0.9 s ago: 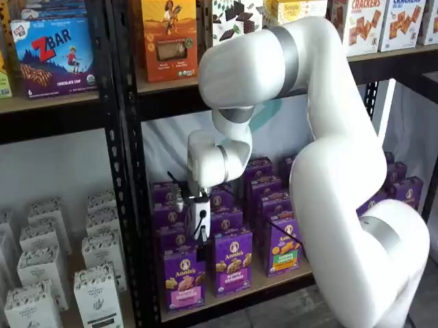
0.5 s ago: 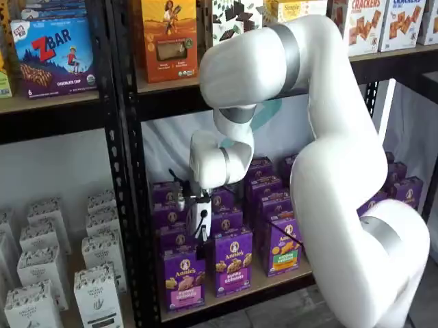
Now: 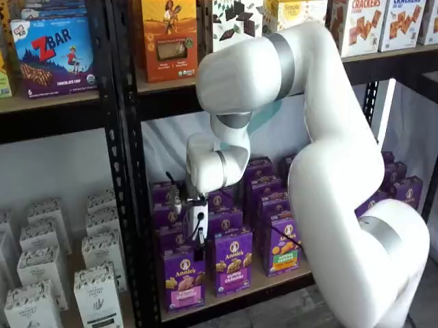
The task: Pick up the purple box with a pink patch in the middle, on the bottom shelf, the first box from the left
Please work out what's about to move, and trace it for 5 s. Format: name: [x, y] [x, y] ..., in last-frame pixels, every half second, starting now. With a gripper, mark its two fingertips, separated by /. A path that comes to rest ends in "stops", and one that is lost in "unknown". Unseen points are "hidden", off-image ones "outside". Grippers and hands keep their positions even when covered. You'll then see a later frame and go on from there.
robot gripper: [198, 260]/[191, 243] [197, 266]/[190, 249] [197, 272]/[189, 254] [196, 276]/[189, 259] [196, 277]/[188, 260] [195, 277]/[189, 263] [195, 277]/[190, 266] stops

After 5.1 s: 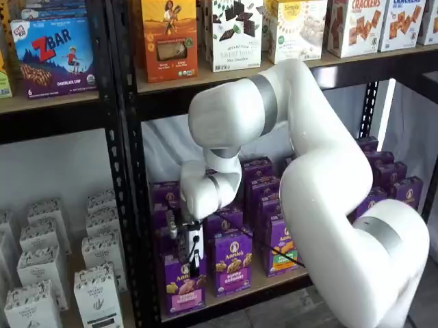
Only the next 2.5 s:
purple box with pink patch: [185, 284] [188, 284] [195, 284] [203, 283] [213, 277] [223, 272]
robot gripper: [194, 277]/[191, 269] [197, 276]/[194, 268] [205, 275]/[201, 266] [213, 272]/[209, 264] [222, 266]/[218, 258] [232, 260]/[228, 252]

